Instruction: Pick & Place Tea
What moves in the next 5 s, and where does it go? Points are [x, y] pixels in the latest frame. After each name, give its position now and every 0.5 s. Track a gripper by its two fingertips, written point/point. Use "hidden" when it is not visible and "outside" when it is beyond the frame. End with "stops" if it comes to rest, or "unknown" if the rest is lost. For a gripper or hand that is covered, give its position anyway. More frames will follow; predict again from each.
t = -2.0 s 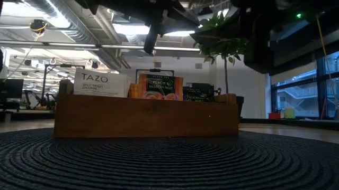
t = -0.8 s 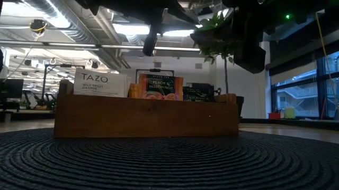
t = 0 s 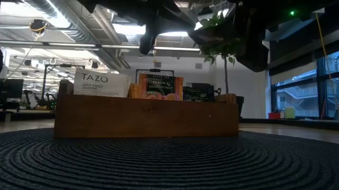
dark purple tea packet: [208, 36] [211, 37] [208, 37] [207, 34] [208, 35] [209, 36] [206, 38] [205, 31] [206, 23] [206, 29] [207, 59]
robot's left gripper: [194, 29]/[194, 27] [191, 35]/[196, 23] [190, 36]/[198, 15] [189, 37]/[197, 19] [193, 30]/[197, 20] [194, 28]/[194, 27] [193, 31]/[193, 30] [191, 19]/[191, 19] [190, 11]/[190, 10] [186, 8]/[186, 8] outside
robot's right gripper: [214, 35]/[214, 33] [214, 36]/[214, 34] [213, 36]/[214, 34] [214, 33]/[214, 31] [211, 32]/[212, 29] [207, 43]/[207, 41] [225, 52]/[221, 48] [217, 4]/[213, 7] [207, 3]/[204, 10] [208, 14]/[207, 14] [212, 51]/[212, 51]

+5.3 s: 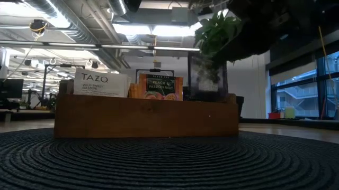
dark purple tea packet: [208, 77] [204, 106] stops
robot's left gripper: outside outside outside outside outside [75, 18]/[74, 17] outside outside outside outside outside
robot's right gripper: [211, 59]/[211, 60] [208, 89]/[207, 89] [202, 87]/[200, 87] [214, 85]/[208, 85] [210, 53]/[205, 56] [217, 61]/[211, 63] [214, 57]/[210, 62] [210, 51]/[206, 56] stops

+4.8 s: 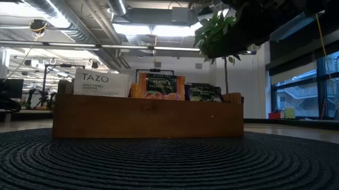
orange peach tea packet: hidden hidden hidden hidden hidden hidden hidden hidden [25, 33] [138, 51] [170, 40]
robot's left gripper: outside outside outside outside outside outside outside outside [42, 33]/[42, 33] [154, 40]/[154, 40] [168, 23]/[168, 23]
robot's right gripper: [210, 52]/[206, 57] [210, 52]/[206, 57] [211, 53]/[207, 58] [211, 53]/[207, 58] [211, 53]/[207, 58] [211, 53]/[207, 58] [212, 54]/[207, 58] [212, 55]/[208, 59] [204, 34]/[199, 40] [194, 2]/[189, 12] [179, 9]/[177, 25]

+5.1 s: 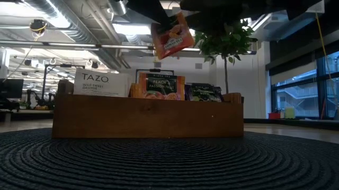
orange peach tea packet: [172, 36] [176, 40] [179, 44] [182, 45] [183, 37] [182, 39] [174, 36] [165, 33] [164, 64] [163, 72] [161, 78]
robot's left gripper: [168, 23]/[168, 23] [171, 19]/[171, 19] [171, 20]/[172, 20] [170, 25]/[176, 21] [172, 29]/[179, 24] [177, 34]/[178, 33] [176, 17]/[176, 17] [157, 17]/[157, 17] [158, 62]/[158, 62] [158, 67]/[158, 67] [155, 77]/[155, 77]
robot's right gripper: [179, 7]/[176, 23] [176, 18]/[176, 24] [178, 27]/[178, 28] [184, 35]/[184, 35] [184, 27]/[184, 27] [184, 29]/[184, 29] [186, 29]/[184, 31] [201, 50]/[197, 53] [204, 55]/[200, 59] stops

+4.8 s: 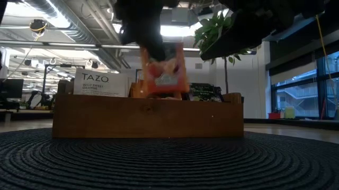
orange peach tea packet: [164, 69] [156, 93] [153, 102] [152, 97] [152, 96] [152, 96] [152, 96] [152, 97] [151, 102] stops
robot's left gripper: [161, 59]/[161, 59] [153, 88]/[153, 88] [152, 91]/[152, 90] [150, 90]/[151, 88] [128, 62]/[130, 60] [91, 81]/[93, 82] [124, 26]/[127, 17] [176, 52]/[182, 41] [149, 83]/[155, 81] [158, 62]/[163, 58] [165, 64]/[173, 59]
robot's right gripper: [204, 55]/[200, 58] [204, 56]/[200, 58] [204, 56]/[200, 59] [205, 57]/[201, 59] [205, 58]/[201, 60] [205, 58]/[201, 61] [205, 58]/[201, 60] [206, 59]/[202, 62] [211, 64]/[206, 66] [211, 64]/[206, 66] [221, 77]/[217, 79]

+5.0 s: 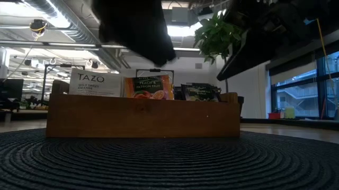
orange peach tea packet: [150, 100] [152, 104] [152, 102] [152, 102] [152, 105] [152, 105] [154, 102] [156, 102] stops
wooden tea box: [143, 115] [144, 115] [143, 115] [143, 115] [143, 115] [143, 115] [143, 115] [146, 116] [149, 116] [152, 116] [153, 116]
robot's left gripper: [165, 64]/[173, 59] [164, 97]/[171, 98] [169, 66]/[174, 66] [154, 86]/[157, 89] [156, 91]/[160, 94] [157, 84]/[160, 87] [111, 77]/[109, 72] [92, 107]/[92, 112] [99, 71]/[99, 74] [100, 20]/[103, 19] [116, 33]/[115, 25]
robot's right gripper: [221, 77]/[217, 79] [220, 76]/[216, 79] [220, 76]/[216, 79] [219, 74]/[215, 78] [218, 74]/[215, 77] [219, 74]/[215, 77] [237, 89]/[232, 91] [236, 107]/[232, 108] [251, 96]/[243, 97] [255, 65]/[246, 70] [256, 68]/[250, 72]

